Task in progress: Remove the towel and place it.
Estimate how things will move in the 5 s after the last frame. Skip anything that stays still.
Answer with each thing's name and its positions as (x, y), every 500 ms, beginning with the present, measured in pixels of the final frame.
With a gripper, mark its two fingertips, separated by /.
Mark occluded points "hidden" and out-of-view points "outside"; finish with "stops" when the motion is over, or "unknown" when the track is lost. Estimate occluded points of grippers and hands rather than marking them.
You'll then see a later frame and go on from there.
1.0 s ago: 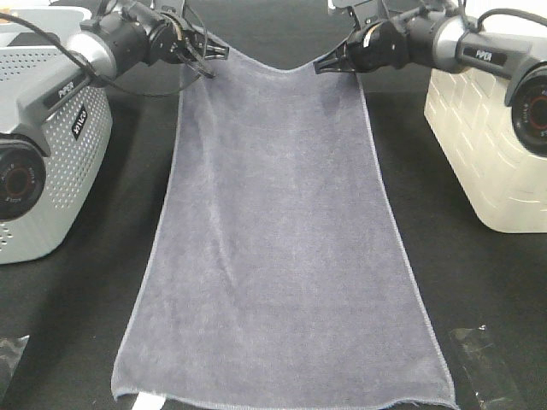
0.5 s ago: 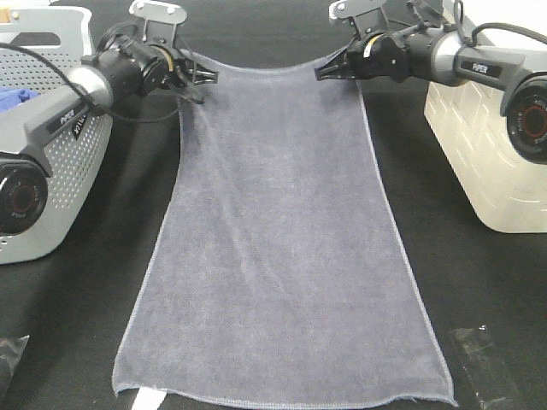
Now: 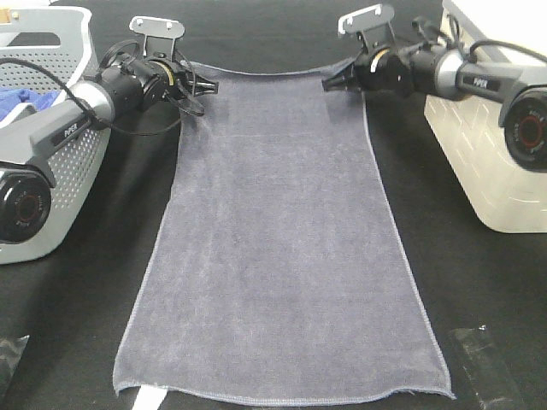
left gripper: (188, 71)/(193, 73) (185, 77)/(200, 77) (182, 83)/(208, 81) outside outside outside outside outside outside outside outside
right gripper: (346, 69)/(351, 67) (340, 82)/(354, 79) (333, 94)/(357, 91) outside outside outside outside outside outside outside outside

